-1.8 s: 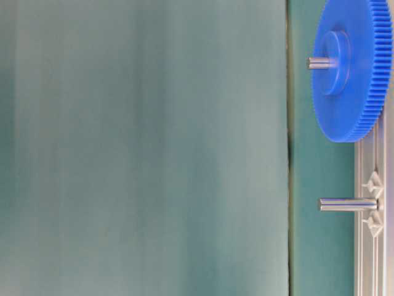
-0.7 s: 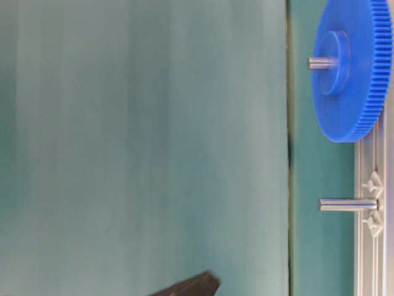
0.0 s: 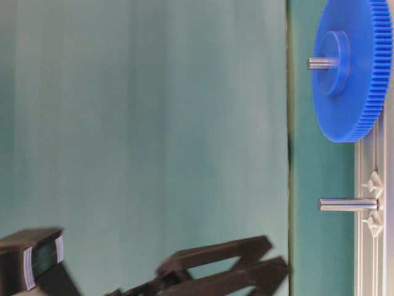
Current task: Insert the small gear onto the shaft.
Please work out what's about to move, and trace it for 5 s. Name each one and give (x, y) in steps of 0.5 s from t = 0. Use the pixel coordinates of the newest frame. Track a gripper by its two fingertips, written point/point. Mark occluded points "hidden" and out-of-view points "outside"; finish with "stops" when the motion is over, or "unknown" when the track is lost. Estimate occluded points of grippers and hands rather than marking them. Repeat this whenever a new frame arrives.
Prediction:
black robot gripper: (288, 266)/(269, 242) (393, 269)/(362, 244) outside outside outside outside outside outside outside outside outside

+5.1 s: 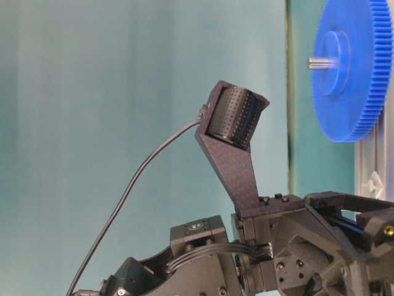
small blue gear: hidden hidden (368, 237) (291, 227) (287, 213) (313, 208) (320, 206) stops
black robot gripper: outside outside (379, 272)/(344, 242) (289, 238)/(270, 220) (283, 219)/(268, 205) (310, 215)/(293, 201) (317, 211)/(300, 198) (318, 209)/(302, 197) (318, 208)/(302, 196) (317, 207)/(302, 196) (317, 204)/(302, 197)

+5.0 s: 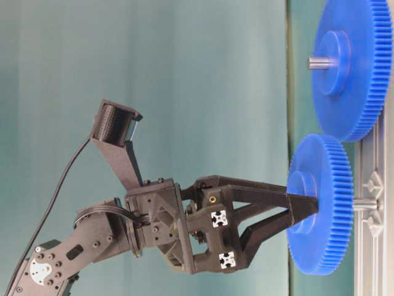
small blue gear: (320, 204) (319, 205) (319, 205) (319, 205) (323, 205) (349, 206) stops
black robot gripper: (317, 205)/(302, 197) (316, 186)/(300, 193) (282, 186)/(267, 188) (258, 203)/(246, 197) (313, 210)/(303, 205) (321, 209)/(311, 207) (269, 214)/(261, 212) (210, 230)/(205, 226) outside outside outside

